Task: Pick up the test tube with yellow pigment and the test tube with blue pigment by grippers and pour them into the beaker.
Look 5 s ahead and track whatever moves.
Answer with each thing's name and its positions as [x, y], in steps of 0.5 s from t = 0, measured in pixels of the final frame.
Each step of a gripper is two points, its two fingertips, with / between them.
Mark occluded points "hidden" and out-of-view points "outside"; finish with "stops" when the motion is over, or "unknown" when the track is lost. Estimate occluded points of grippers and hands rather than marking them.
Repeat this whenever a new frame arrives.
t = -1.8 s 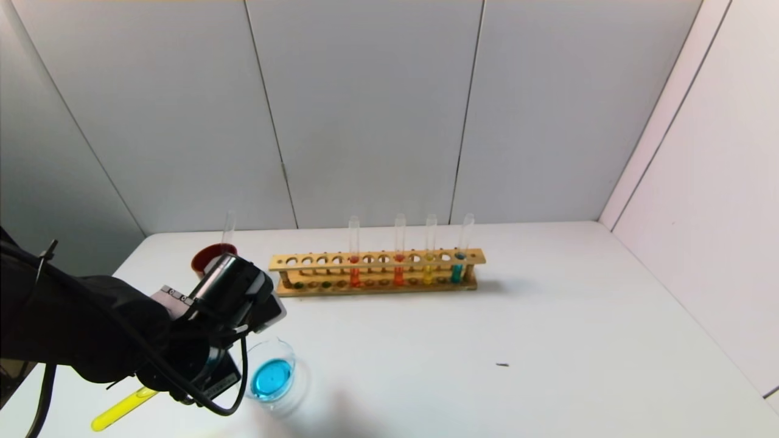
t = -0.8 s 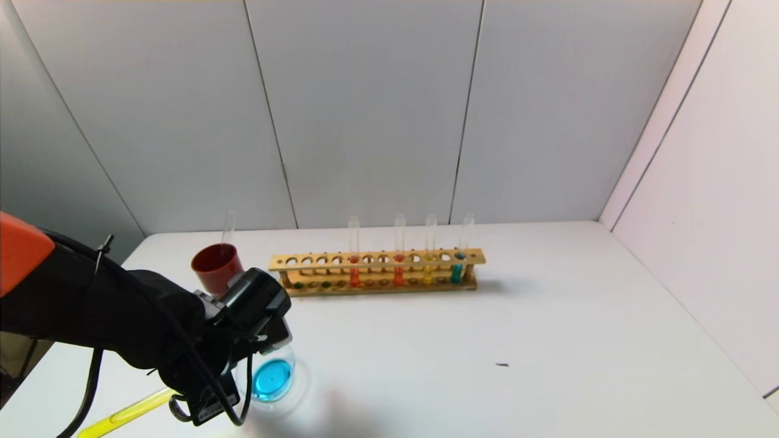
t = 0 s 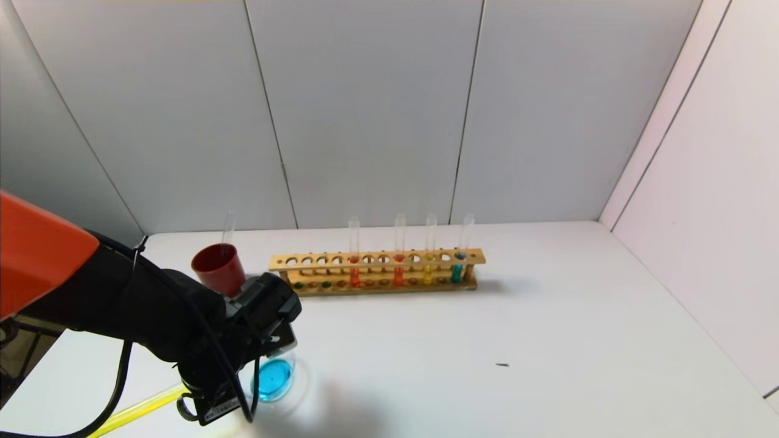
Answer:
test tube with yellow pigment: [179, 391] [181, 391] [183, 390] [184, 388] [184, 384] [185, 379] [189, 371] stops

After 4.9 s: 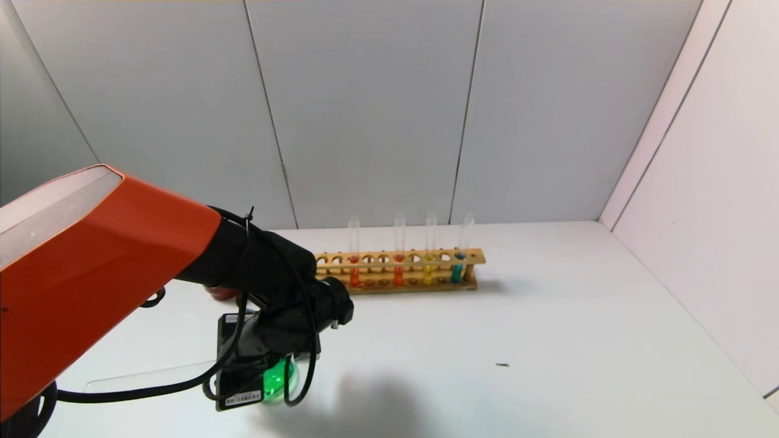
test tube with yellow pigment: [192, 367] [186, 357] [187, 343] [201, 325] [199, 277] [194, 238] [193, 213] [199, 207] [204, 208] [207, 221] [204, 249]
robot's left gripper: [222, 366]/[222, 379] [218, 354]/[219, 368] [206, 342]/[212, 354] [220, 303]/[229, 311] [206, 252]/[217, 257] [196, 209]/[207, 212] [203, 195]/[213, 197] [205, 186]/[215, 187] [210, 190]/[220, 191] [215, 199]/[225, 200] [209, 199]/[234, 201]

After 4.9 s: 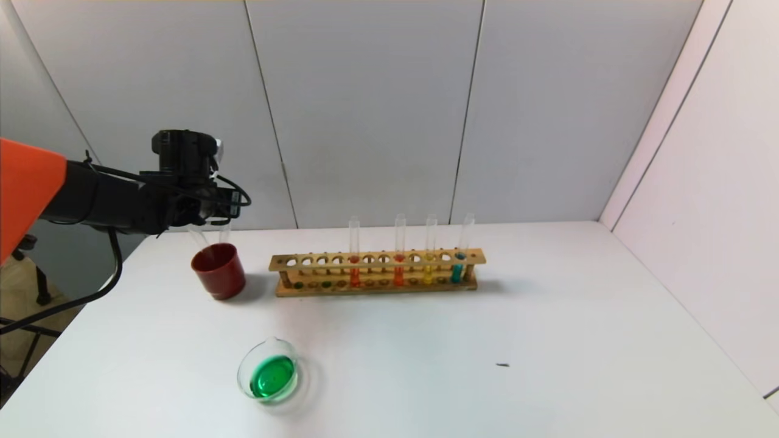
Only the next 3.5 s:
robot's left gripper: [211, 199]/[232, 201] [192, 189]/[244, 193] [176, 183]/[238, 188] [89, 206]/[172, 210] outside/[31, 297] outside outside outside

